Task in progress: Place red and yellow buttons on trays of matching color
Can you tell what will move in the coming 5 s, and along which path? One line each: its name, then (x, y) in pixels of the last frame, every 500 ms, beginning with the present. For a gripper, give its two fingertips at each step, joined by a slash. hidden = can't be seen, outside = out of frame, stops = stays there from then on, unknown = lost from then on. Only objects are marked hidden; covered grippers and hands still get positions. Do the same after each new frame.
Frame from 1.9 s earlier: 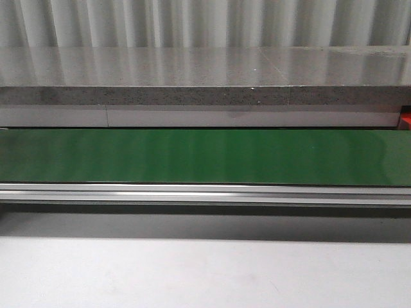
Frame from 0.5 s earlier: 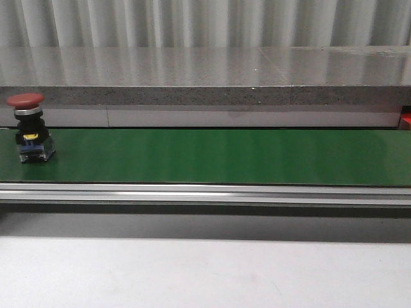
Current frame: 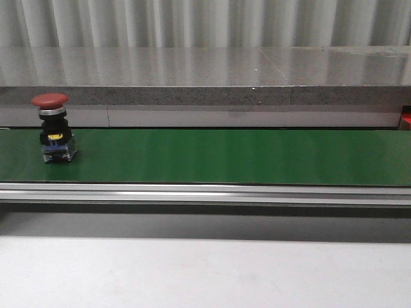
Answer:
red push button: (55, 128) (80, 128) (106, 129) (130, 129) (154, 129) (179, 129) (204, 129) (228, 129) (255, 129) (314, 95) (374, 62)
yellow push button: hidden hidden hidden hidden (2, 130) (13, 123) (35, 123) (57, 123) (81, 123) (103, 123) (126, 123)
robot's left gripper: outside outside outside outside/(14, 82) outside outside outside stops
robot's right gripper: outside outside outside outside outside outside outside (356, 37)/(404, 34) (268, 79)/(310, 79) (268, 107)/(296, 106) (304, 57)/(330, 58)

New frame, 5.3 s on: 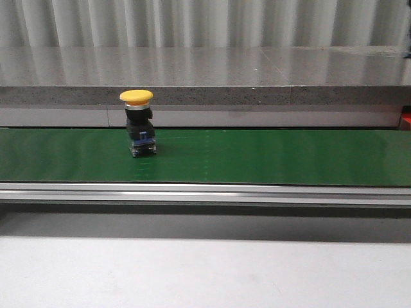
yellow push button: (139, 123) (163, 123) (186, 124) (210, 124) (232, 124) (254, 124) (278, 124) (304, 124) (327, 121) (343, 108) hidden
robot's right gripper: outside outside outside outside outside outside outside (305, 50)/(345, 50) (309, 108)/(344, 105) (330, 99)/(354, 97) outside

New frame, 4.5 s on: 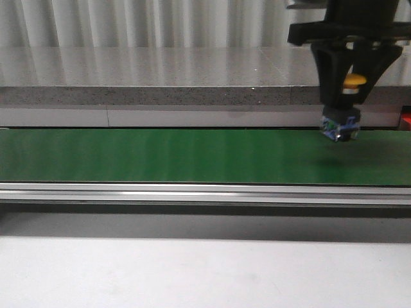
robot's right gripper: (331, 98)/(356, 96) outside outside outside outside outside outside outside outside outside outside

